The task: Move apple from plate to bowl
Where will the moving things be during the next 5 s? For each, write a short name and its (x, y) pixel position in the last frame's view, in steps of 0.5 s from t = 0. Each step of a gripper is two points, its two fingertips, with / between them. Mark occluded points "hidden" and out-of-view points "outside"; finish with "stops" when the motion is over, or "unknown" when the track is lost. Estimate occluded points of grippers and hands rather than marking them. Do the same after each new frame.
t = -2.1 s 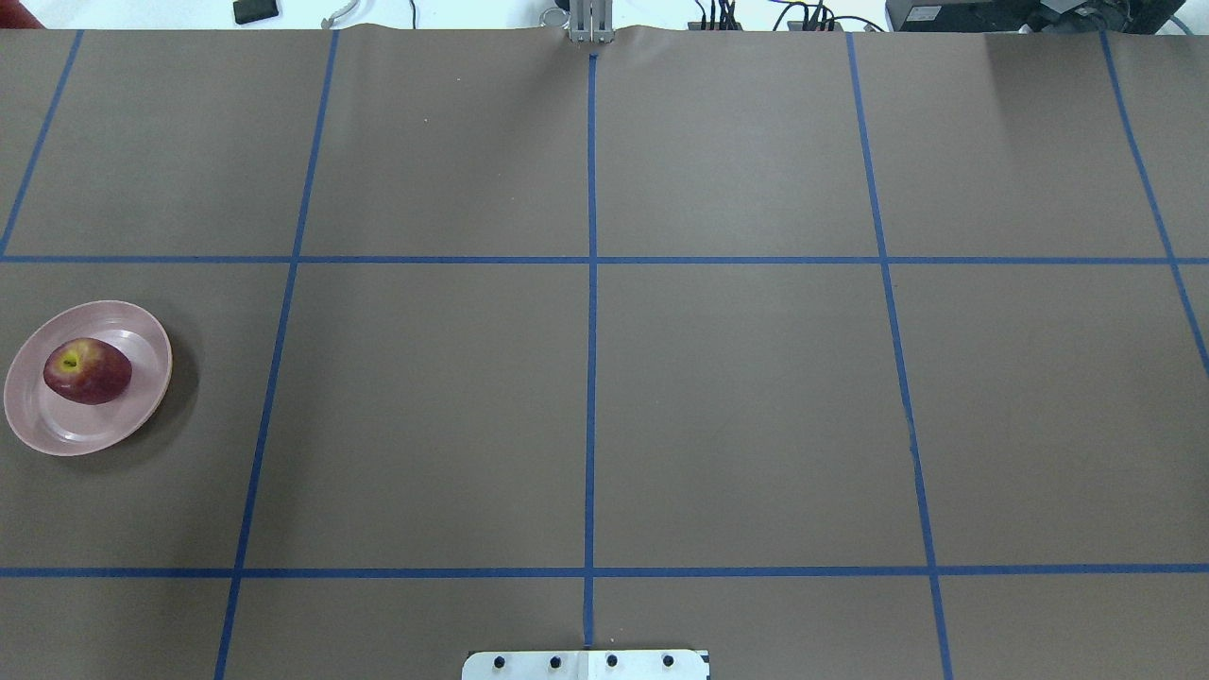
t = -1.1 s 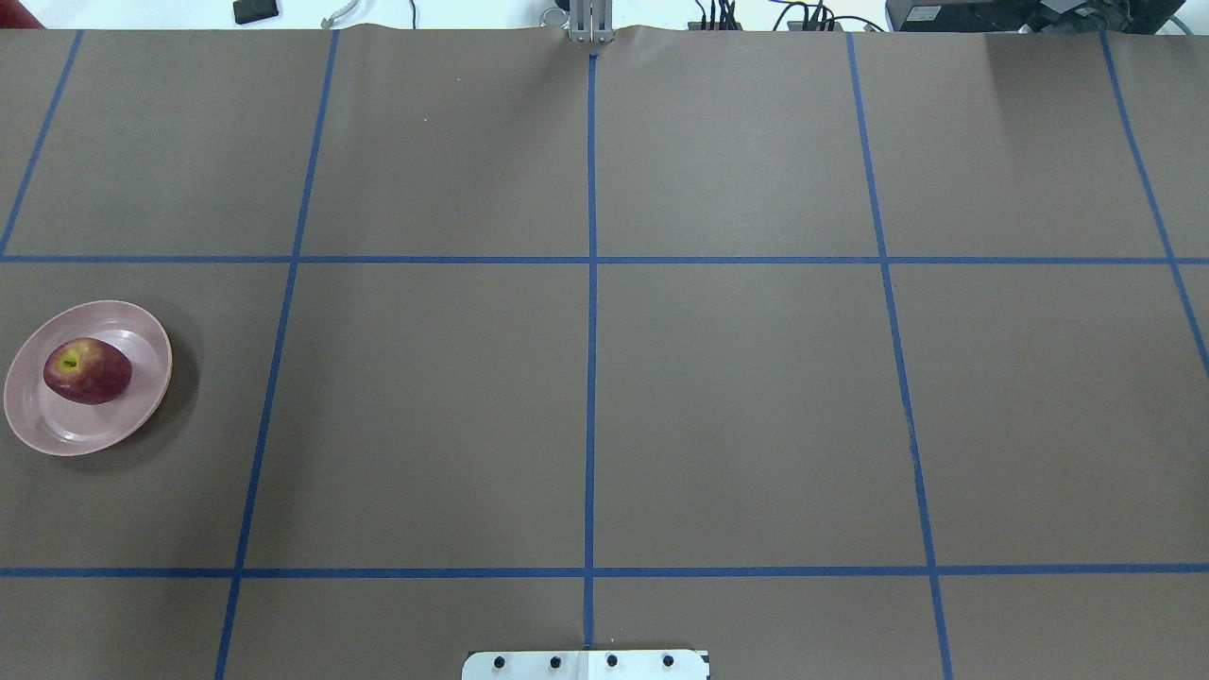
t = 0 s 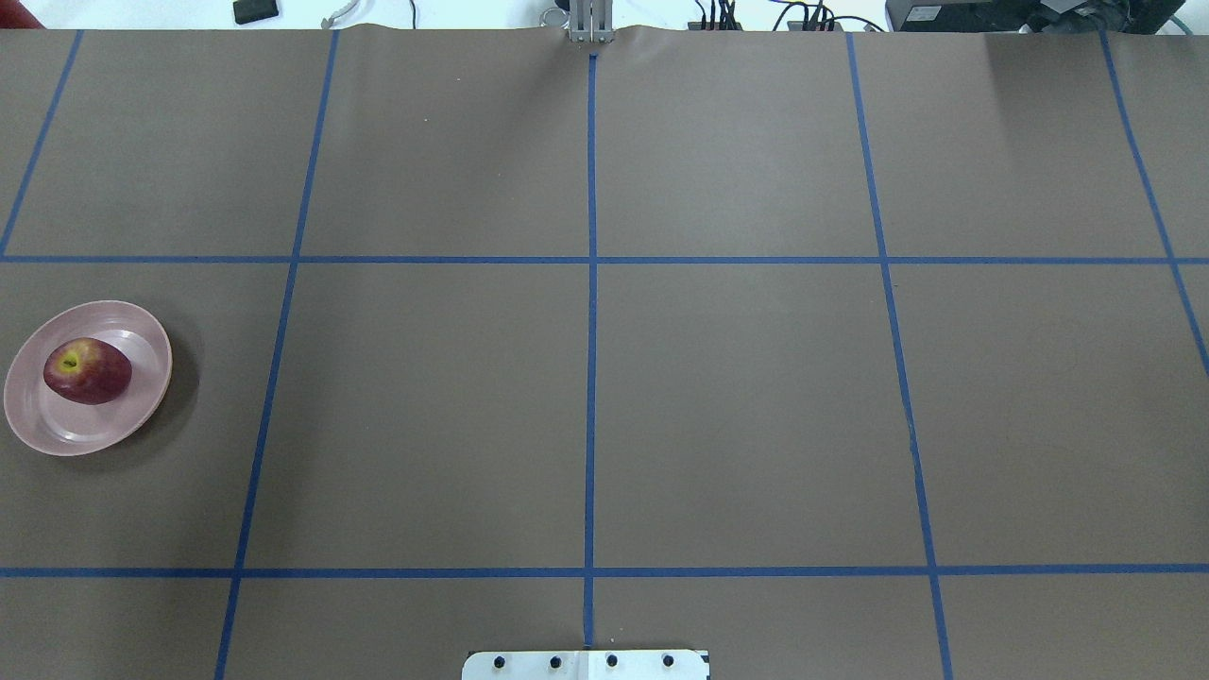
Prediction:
small pink bowl: hidden hidden hidden hidden hidden (949, 94) (786, 158) (605, 254) (578, 286) stops
robot's right gripper: outside outside outside outside outside (965, 116)/(969, 117) (745, 226)/(748, 227) (632, 286)/(636, 288) (620, 307)/(624, 309) (597, 288)/(632, 302) (623, 184)/(695, 213)

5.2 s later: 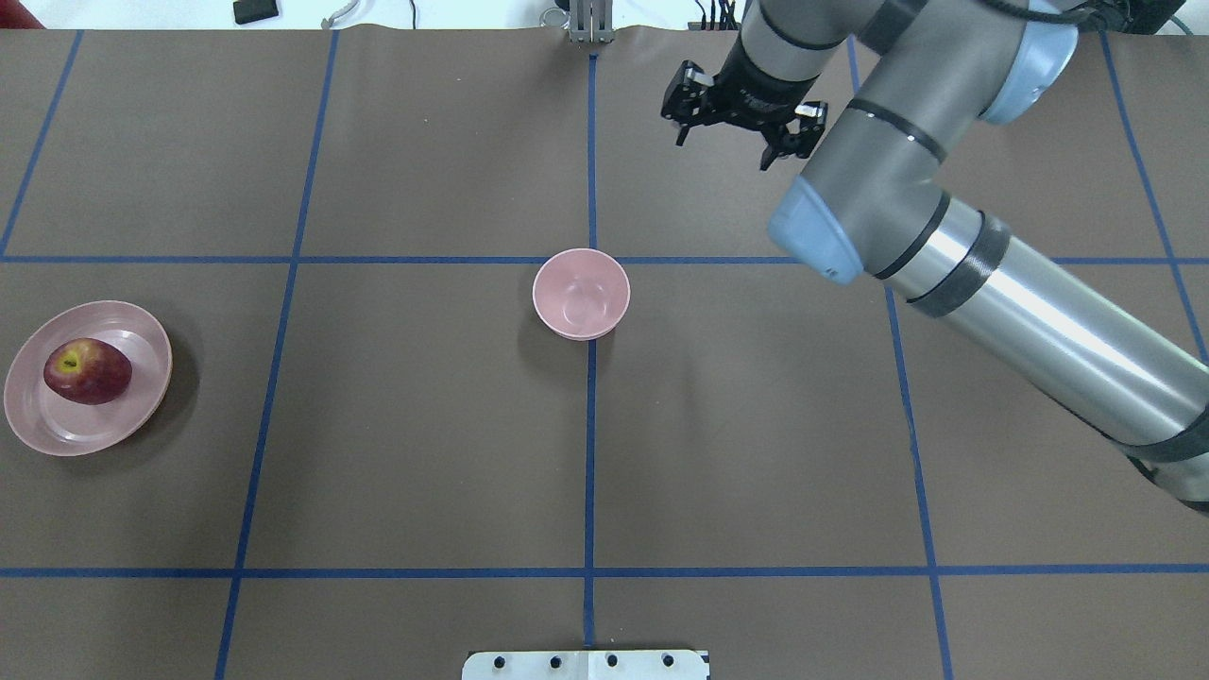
red apple: (87, 370) (87, 370) (87, 370) (87, 370) (86, 370) (84, 370) (84, 368) (201, 331) (364, 282) (488, 274) (571, 282)
robot's left gripper: outside outside outside (27, 344)/(88, 365) (67, 367)/(125, 387) (79, 387)/(136, 407) (93, 387)/(139, 405) (153, 339)/(203, 350) (343, 295)/(400, 291) (520, 289)/(577, 273) (558, 303)/(613, 288)
robot's right gripper: (681, 146)/(757, 168) (869, 105)/(945, 108) (1073, 134)/(1143, 123) (1162, 172)/outside (1168, 179)/outside stops

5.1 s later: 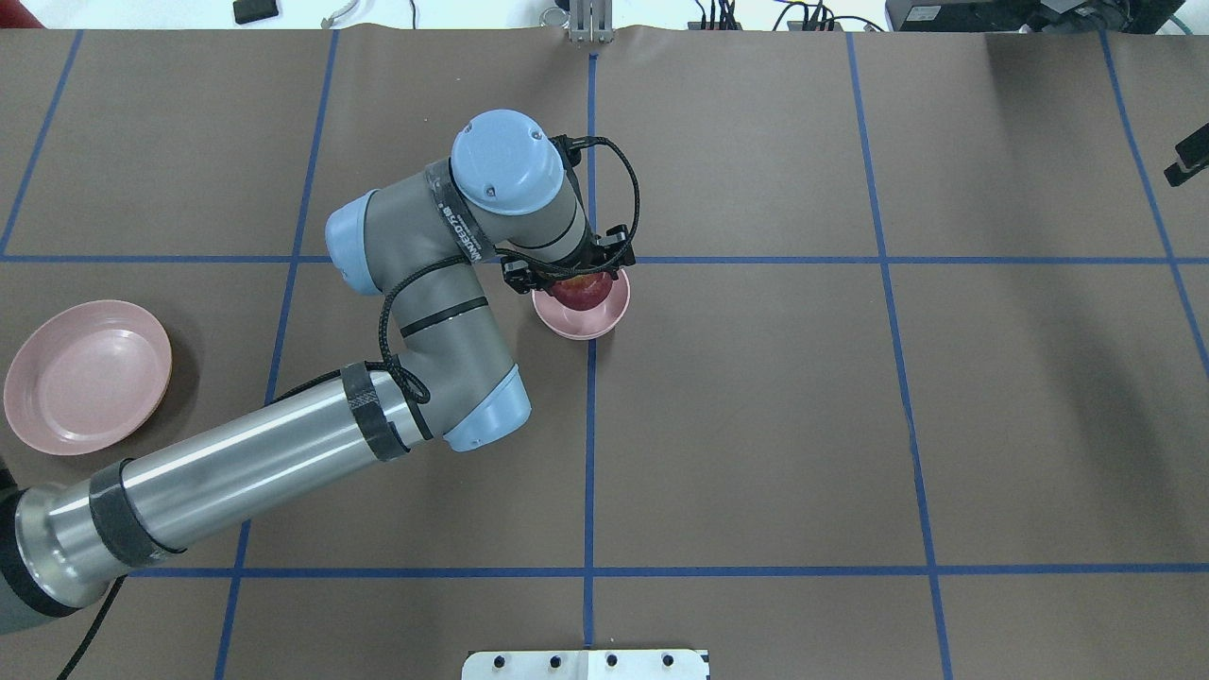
robot's left gripper: (558, 305)/(613, 290) (553, 313)/(617, 298) (521, 301)/(589, 290) (342, 276)/(411, 284) (84, 236)/(151, 261) outside outside outside outside stops
robot's right gripper: (1168, 182)/outside (1168, 183)/outside (1168, 182)/outside (1171, 186)/outside outside outside stops

